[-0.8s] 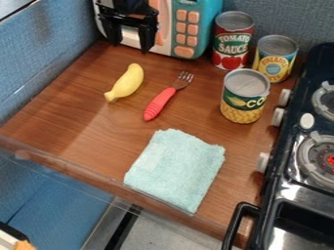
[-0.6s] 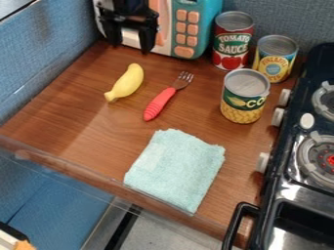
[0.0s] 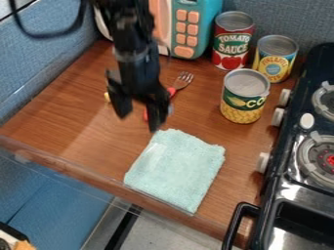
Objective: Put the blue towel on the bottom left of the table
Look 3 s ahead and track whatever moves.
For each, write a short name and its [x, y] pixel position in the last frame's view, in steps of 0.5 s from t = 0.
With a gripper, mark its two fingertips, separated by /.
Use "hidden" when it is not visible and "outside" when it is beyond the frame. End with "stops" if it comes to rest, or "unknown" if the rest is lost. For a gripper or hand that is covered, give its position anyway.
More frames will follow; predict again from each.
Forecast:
light blue towel: [175, 169] [169, 166] [139, 153] [110, 139] [80, 126] [63, 116] [53, 110]
black robot gripper: [123, 117]/[153, 131] [138, 148]/[168, 166] [113, 137]/[142, 155] [88, 126]/[115, 143] [63, 116]/[88, 132] [47, 108]/[70, 122] [37, 103]/[58, 116]

